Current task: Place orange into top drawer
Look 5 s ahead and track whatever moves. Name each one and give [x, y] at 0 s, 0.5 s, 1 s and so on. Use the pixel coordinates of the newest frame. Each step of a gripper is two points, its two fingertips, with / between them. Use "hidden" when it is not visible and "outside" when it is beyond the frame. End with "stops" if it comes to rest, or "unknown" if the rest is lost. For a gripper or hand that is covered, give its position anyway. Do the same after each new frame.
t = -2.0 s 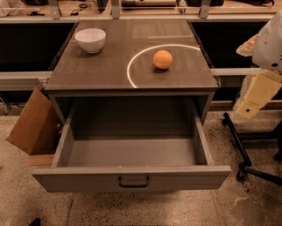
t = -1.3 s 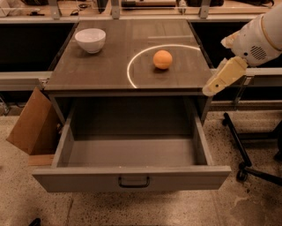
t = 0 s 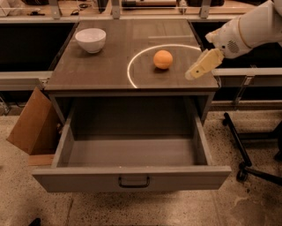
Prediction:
orange: [163, 60] [163, 60] [163, 60] [163, 60] [163, 60] [163, 60] [162, 60] [162, 59] [167, 54] [168, 62] [168, 69]
robot gripper: [188, 76]/[207, 37] [181, 72]/[199, 37] [172, 68]/[190, 37] [164, 67]/[183, 38] [161, 68]/[179, 40] [157, 69]/[175, 41] [155, 67]/[167, 47] [156, 64]/[163, 50] [161, 60]/[167, 45] [161, 68]/[167, 52] [161, 76]/[167, 59]

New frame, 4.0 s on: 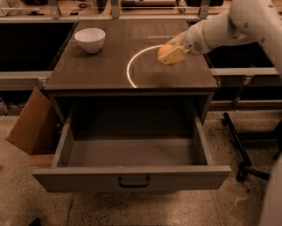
orange: [167, 54] [168, 62] [168, 69] [164, 81] [153, 103] [152, 110] [150, 117] [148, 124] [146, 129] [144, 132] [144, 132]
robot gripper: [161, 60]/[167, 45] [161, 68]/[167, 52] [161, 76]/[167, 59] [158, 89]/[163, 70] [147, 110]/[152, 92] [145, 117]/[151, 100] [144, 124]/[150, 108] [142, 130]/[149, 115] [140, 134]/[146, 121] [138, 137]/[145, 124] [138, 136]/[146, 123]

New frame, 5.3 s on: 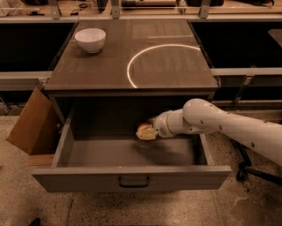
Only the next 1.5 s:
robot gripper: [138, 135]/[147, 121] [143, 137]/[158, 117] [148, 140]/[170, 113] [151, 142]/[177, 110]

